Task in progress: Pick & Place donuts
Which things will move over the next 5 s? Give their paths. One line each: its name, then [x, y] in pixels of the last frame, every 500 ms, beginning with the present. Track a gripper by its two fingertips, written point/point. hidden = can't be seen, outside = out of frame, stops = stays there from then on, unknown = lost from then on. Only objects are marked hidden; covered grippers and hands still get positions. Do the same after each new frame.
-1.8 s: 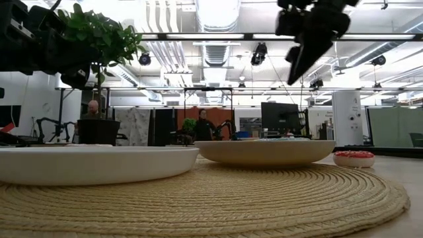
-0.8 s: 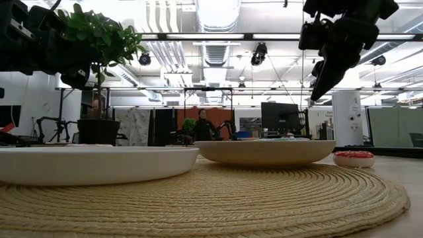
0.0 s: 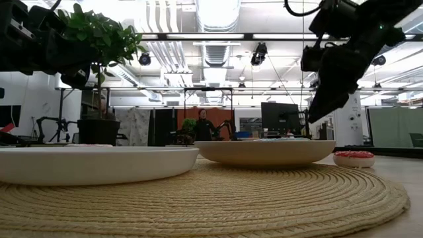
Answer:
robot's right gripper: [309, 116]/[308, 122] [312, 125]/[312, 130] [314, 125]/[312, 131] [318, 137]/[315, 139] [318, 142]/[317, 142] [316, 142]/[313, 143] [334, 131]/[324, 137] [360, 122]/[338, 131] [385, 134]/[354, 141] [392, 150]/[362, 154] [389, 157]/[360, 159]

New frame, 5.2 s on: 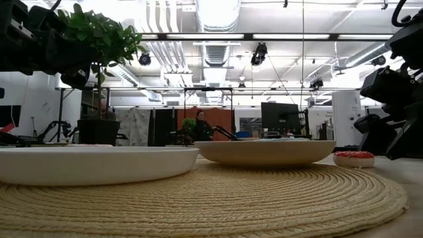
robot's right gripper: [387, 158]/[358, 161] [384, 155]/[352, 157] [383, 154]/[349, 155] [378, 156]/[344, 155] [378, 157]/[344, 156] [374, 141]/[340, 141] [379, 134]/[341, 135] [378, 139]/[337, 140] [376, 147]/[337, 147] [375, 154]/[336, 153] [377, 162]/[337, 160]

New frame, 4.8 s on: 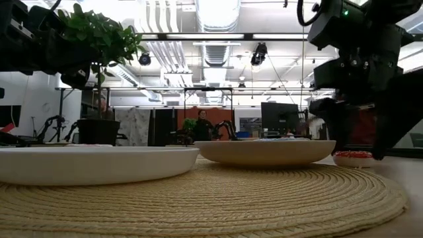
red frosted donut: [354, 159] [354, 159] [354, 159] [353, 159] [352, 159] [351, 157] [351, 152] [343, 132] [315, 100] [272, 85] [232, 79]
robot's right gripper: [376, 160]/[336, 158] [377, 163]/[338, 161] [376, 167]/[338, 164] [371, 166]/[335, 164] [368, 166]/[339, 164] [366, 166]/[340, 164] [365, 163]/[339, 162] [364, 139]/[339, 140] [328, 102]/[308, 107] [280, 87]/[261, 90] [229, 77]/[216, 82]

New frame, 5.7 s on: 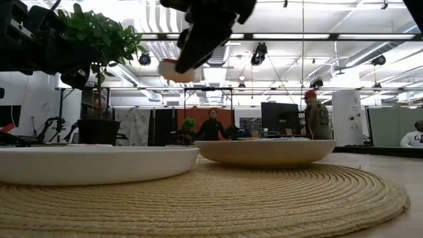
red frosted donut: [176, 71] [168, 88] [161, 106] [160, 123] [162, 132] [166, 140] [167, 147] [167, 150] [169, 155] stops
robot's right gripper: [180, 72]/[174, 80] [157, 81]/[152, 91] [169, 110]/[161, 117] [167, 128]/[160, 133] [169, 139]/[161, 142] [172, 144]/[164, 146] [174, 154]/[165, 155] [174, 155]/[164, 155] [179, 156]/[166, 156] [174, 114]/[162, 121] [185, 54]/[175, 71]

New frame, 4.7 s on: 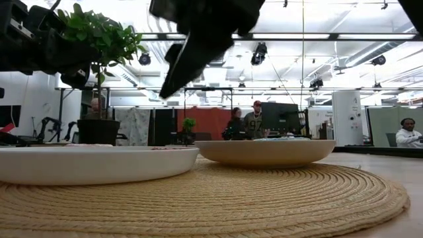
robot's right gripper: [174, 84]/[163, 96] [196, 61]/[186, 77] [221, 84]/[216, 96] [269, 92]/[259, 101] [290, 108]/[281, 114] [294, 122]/[284, 125] [302, 142]/[289, 141] [303, 148]/[288, 146] [302, 153]/[287, 151] [302, 159]/[286, 156] [303, 159]/[288, 156]

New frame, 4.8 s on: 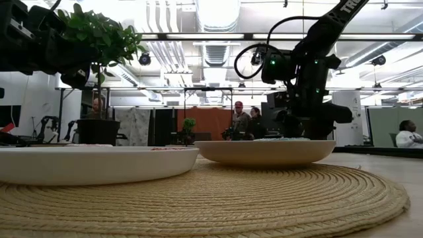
white donut: hidden hidden hidden [271, 119] [244, 88] [218, 72] [189, 72] [160, 72] [143, 90] [149, 129] [144, 138]
robot's right gripper: [303, 159]/[288, 156] [301, 159]/[289, 157] [299, 156]/[288, 154] [272, 124]/[265, 123] [246, 90]/[239, 91] [221, 67]/[212, 70] [187, 61]/[181, 66] [155, 60]/[151, 65] [145, 96]/[141, 99] [152, 135]/[147, 133] [145, 147]/[139, 143]

